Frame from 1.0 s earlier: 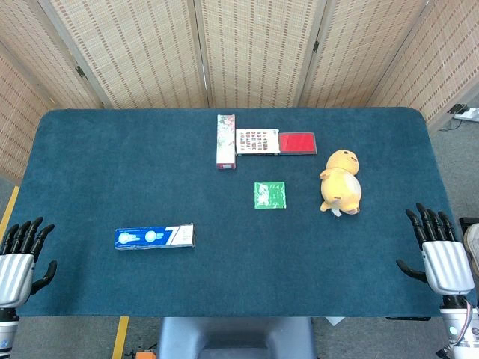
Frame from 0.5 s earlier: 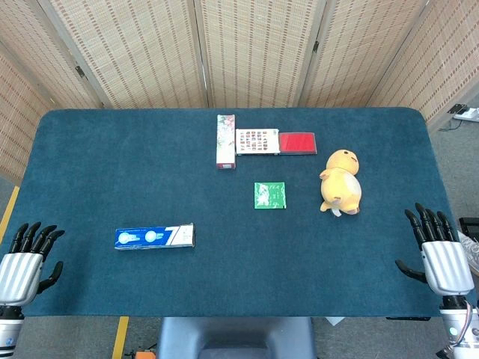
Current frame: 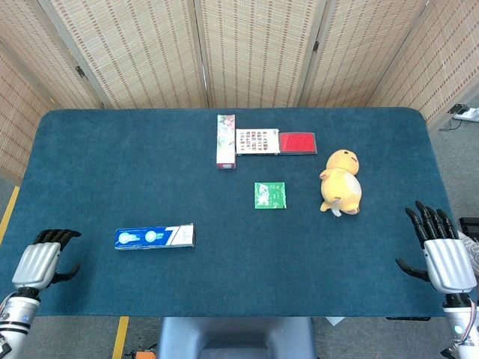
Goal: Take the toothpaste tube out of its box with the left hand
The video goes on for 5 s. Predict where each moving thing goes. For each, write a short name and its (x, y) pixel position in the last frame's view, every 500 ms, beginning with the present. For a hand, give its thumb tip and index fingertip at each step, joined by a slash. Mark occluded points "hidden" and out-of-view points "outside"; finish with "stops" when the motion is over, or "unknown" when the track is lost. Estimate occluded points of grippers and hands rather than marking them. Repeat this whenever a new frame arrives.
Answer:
blue and white toothpaste box: (154, 237) (154, 237) (154, 237) (154, 237) (154, 237) (154, 237) (157, 237) (166, 235) (166, 224) (162, 217) (162, 213)
left robot hand: (79, 266)/(80, 234) (103, 263)/(105, 226) (113, 260)/(115, 221) (118, 257)/(120, 220) (123, 254)/(126, 222) (126, 252)/(127, 225) (128, 251)/(130, 226) (134, 244)/(139, 219) (133, 230)/(143, 203) (134, 222)/(147, 194) (140, 218)/(154, 192)

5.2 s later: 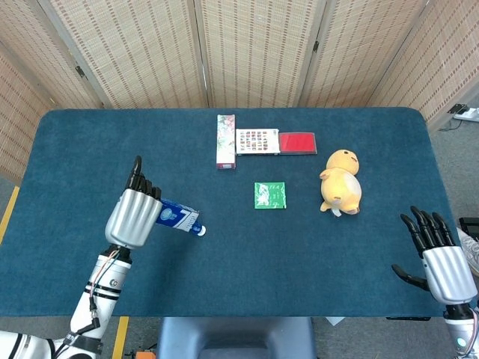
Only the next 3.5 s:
blue and white toothpaste box: (163, 211) (140, 192) (138, 193) (159, 207) (164, 218) (164, 232) (164, 242) (163, 244)
blue and white toothpaste tube: (179, 218) (179, 210) (169, 209) stops
left robot hand: (142, 217)/(159, 191) (114, 199)/(128, 171) (99, 202)/(112, 166) (123, 219)/(125, 191) (131, 231)/(133, 205) (129, 239)/(133, 203) (105, 248)/(105, 199) (78, 260)/(71, 209)

